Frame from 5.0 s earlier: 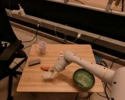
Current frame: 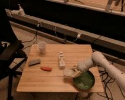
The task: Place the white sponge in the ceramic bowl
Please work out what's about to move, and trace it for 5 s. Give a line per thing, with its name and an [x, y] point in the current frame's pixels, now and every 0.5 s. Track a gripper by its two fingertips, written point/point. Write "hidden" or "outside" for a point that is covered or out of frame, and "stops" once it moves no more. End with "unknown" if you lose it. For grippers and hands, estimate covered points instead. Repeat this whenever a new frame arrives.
white sponge: [70, 73] [71, 73] [71, 73] [72, 73] [73, 74] [74, 74] [75, 74] [76, 74] [77, 75] [76, 75] [75, 74]
robot's right gripper: [72, 76]/[71, 70] [73, 78]/[71, 71] [74, 77]/[72, 71] [74, 79]/[73, 73] [75, 80]/[73, 72] [74, 76]/[74, 75] [80, 75]/[80, 72] [79, 79]/[78, 71] [79, 80]/[78, 72] [79, 80]/[78, 72] [78, 77]/[78, 73]

